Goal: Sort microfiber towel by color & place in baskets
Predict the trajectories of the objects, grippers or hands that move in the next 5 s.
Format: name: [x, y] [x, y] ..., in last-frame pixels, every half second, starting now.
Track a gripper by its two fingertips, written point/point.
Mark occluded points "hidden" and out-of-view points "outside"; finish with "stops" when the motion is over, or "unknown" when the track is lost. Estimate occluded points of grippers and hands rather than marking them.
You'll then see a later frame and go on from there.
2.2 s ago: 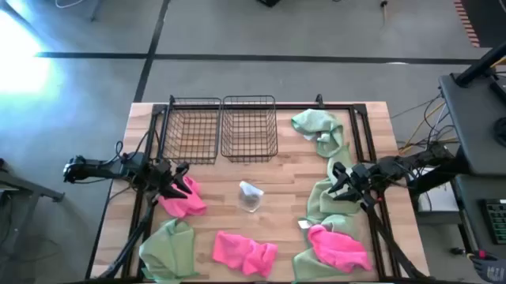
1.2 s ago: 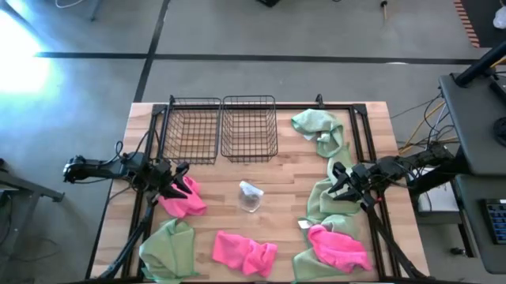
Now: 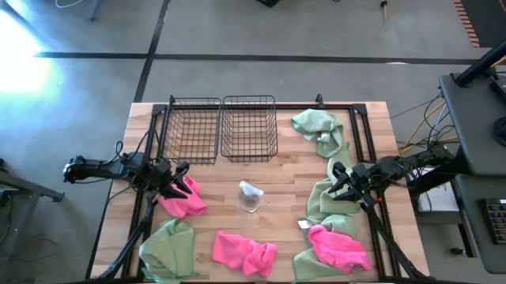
robot's left gripper: [190, 195]/[187, 198] [190, 195]/[187, 198] [190, 195]/[187, 198] [190, 195]/[187, 198] [190, 195]/[187, 198] [190, 195]/[187, 198] [191, 194]/[188, 197] [194, 189]/[192, 193] [196, 186]/[194, 189] [194, 175]/[192, 178] [190, 145]/[190, 149]

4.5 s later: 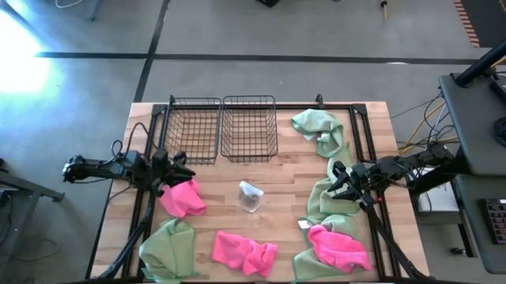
robot's left gripper: [195, 175]/[193, 178] [190, 147]/[190, 150] [208, 138]/[209, 142] [229, 140]/[230, 145] [228, 142]/[229, 146] [225, 143]/[226, 148] [219, 152]/[219, 157] [192, 162]/[192, 166] [175, 170]/[175, 173] [174, 187]/[174, 190] [175, 194]/[175, 197]
robot's right gripper: [331, 198]/[327, 193] [331, 198]/[327, 193] [330, 197]/[327, 191] [330, 196]/[327, 191] [329, 190]/[326, 187] [328, 187]/[325, 185] [331, 181]/[328, 178] [322, 185]/[322, 180] [313, 191]/[314, 185] stops

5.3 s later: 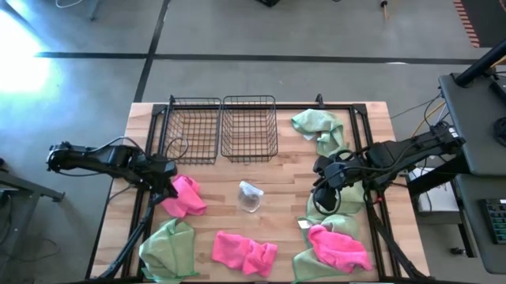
pink microfiber towel: [183, 196] [183, 196] [183, 196] [183, 197] [181, 197] [185, 193] [190, 188] [195, 184] [194, 172] [191, 158] [188, 144]
robot's left gripper: [176, 194]/[176, 197] [177, 190]/[177, 193] [176, 192]/[177, 195] [177, 194]/[179, 199] [178, 192]/[182, 200] [178, 191]/[183, 199] [191, 194]/[191, 196] [196, 186]/[196, 186] [187, 128]/[187, 128] [170, 107]/[170, 108] [171, 114]/[177, 118]

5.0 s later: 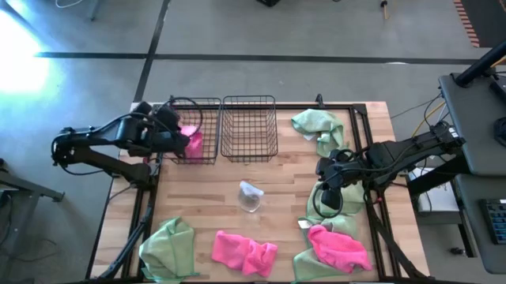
pink microfiber towel: [244, 253] [244, 253] [244, 253] [244, 253] [244, 253] [244, 253] [244, 253] [245, 254] [246, 254] [244, 247] [238, 230]
robot's left gripper: [171, 114]/[177, 118] [180, 138]/[186, 145] [198, 178]/[203, 185] [224, 223]/[227, 231] [230, 240]/[233, 248] [233, 248]/[236, 255] [232, 250]/[236, 257] [232, 250]/[236, 255] [234, 252]/[234, 252] [234, 252]/[234, 252] [228, 237]/[228, 237]

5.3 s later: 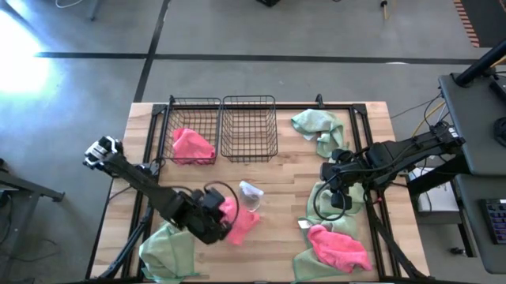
pink microfiber towel: [235, 220] [219, 178] [197, 144] [179, 130] [180, 132] [184, 138] [187, 142] stops
robot's left gripper: [224, 213]/[224, 213] [208, 167]/[208, 167] [183, 129]/[183, 129] [161, 110]/[161, 110] [168, 113]/[173, 116] [178, 146]/[184, 151] [185, 165]/[190, 171] [179, 185]/[183, 191] [174, 212]/[179, 217] [168, 227]/[170, 235] [155, 235]/[158, 242]
robot's right gripper: [326, 188]/[326, 182] [327, 185]/[326, 179] [325, 175]/[326, 169] [319, 177]/[320, 171] [318, 174]/[319, 167] [318, 174]/[319, 167] [317, 166]/[319, 160] [319, 168]/[321, 162] [308, 171]/[309, 164] [299, 172]/[302, 166] [298, 178]/[300, 173]

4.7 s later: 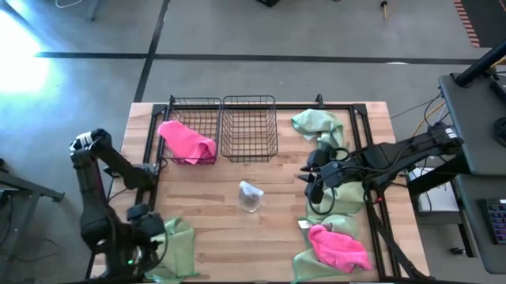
green microfiber towel: [169, 252] [169, 252] [169, 252] [170, 252] [171, 251] [172, 250] [173, 250] [174, 250] [179, 241] [206, 190] [224, 154]
robot's left gripper: [160, 233]/[162, 242] [154, 238]/[157, 245] [156, 237]/[161, 243] [167, 237]/[172, 242] [169, 234]/[174, 239] [172, 233]/[177, 237] [176, 235]/[176, 235] [179, 237]/[179, 237] [186, 221]/[186, 221] [202, 176]/[202, 176] [214, 130]/[214, 130]

